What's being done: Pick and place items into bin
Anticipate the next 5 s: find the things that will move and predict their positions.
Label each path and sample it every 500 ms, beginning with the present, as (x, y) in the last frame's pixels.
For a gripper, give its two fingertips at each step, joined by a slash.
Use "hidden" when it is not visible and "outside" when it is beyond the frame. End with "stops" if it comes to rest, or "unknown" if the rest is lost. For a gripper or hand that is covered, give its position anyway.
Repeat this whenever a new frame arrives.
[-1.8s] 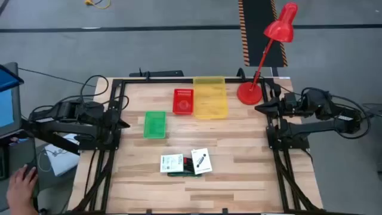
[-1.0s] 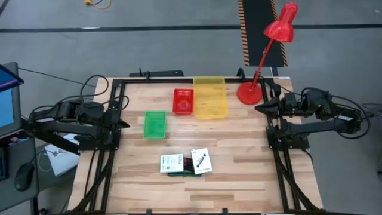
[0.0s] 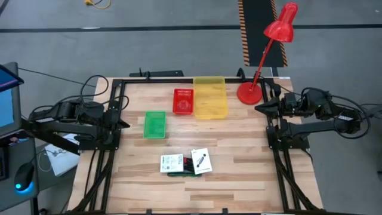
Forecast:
robot's right gripper: (254, 108)/(254, 108) (254, 108)/(254, 108) (254, 108)/(254, 108) (255, 106)/(255, 106) (262, 90)/(262, 90) (251, 91)/(251, 91) (233, 100)/(233, 100) (213, 114)/(213, 114) (215, 126)/(215, 126) (223, 136)/(224, 135) (226, 149)/(229, 146)

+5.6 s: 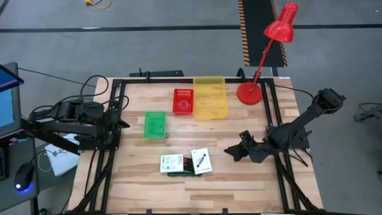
robot's right gripper: (224, 151)/(227, 149) (216, 159)/(219, 157) (212, 163)/(215, 161) (210, 164)/(213, 162) (210, 164)/(213, 163) (207, 164)/(210, 163) (207, 164)/(210, 163) (206, 164)/(209, 163) (206, 164)/(210, 163) (202, 168)/(206, 166) (201, 168)/(204, 167)

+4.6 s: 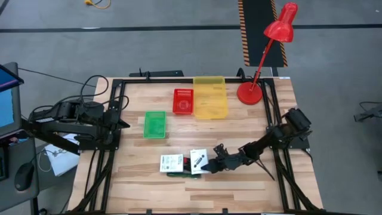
white box with product picture: (199, 162) (198, 162) (198, 161) (198, 161) (196, 152) (188, 131) (180, 110) (179, 101) (182, 99) stops
robot's right gripper: (201, 168)/(204, 167) (201, 168)/(203, 167) (202, 167)/(202, 167) (202, 168)/(202, 168) (204, 161)/(204, 161) (199, 130)/(200, 130) (185, 109)/(185, 108) (184, 105)/(184, 105) (186, 105)/(186, 105) stops

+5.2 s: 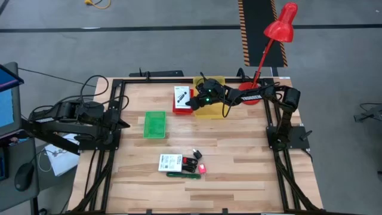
white box with product picture: (183, 97) (182, 100) (182, 104) stops
robot's right gripper: (185, 103)/(186, 103) (185, 104)/(186, 103) (185, 103)/(187, 102) (184, 100)/(186, 99) (196, 109)/(197, 106) (199, 137)/(200, 134) (197, 155)/(197, 149) (192, 159)/(191, 155) (191, 161)/(189, 157) (192, 163)/(191, 158) (191, 170)/(191, 166)

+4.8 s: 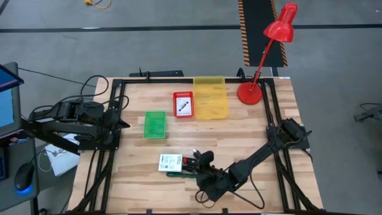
robot's right gripper: (192, 168)/(192, 164) (190, 171)/(189, 167) (187, 172)/(186, 168) (185, 172)/(185, 169) (185, 173)/(185, 169) (184, 173)/(184, 168) (183, 172)/(181, 167) (182, 173)/(180, 168) stops

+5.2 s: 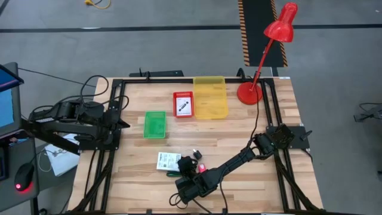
robot's left gripper: (131, 127)/(131, 127) (131, 127)/(131, 127) (131, 125)/(131, 125) (137, 129)/(137, 129) (145, 139)/(145, 139) (146, 144)/(146, 144) (159, 160)/(159, 160) (147, 155)/(147, 155) (147, 157)/(147, 157) stops

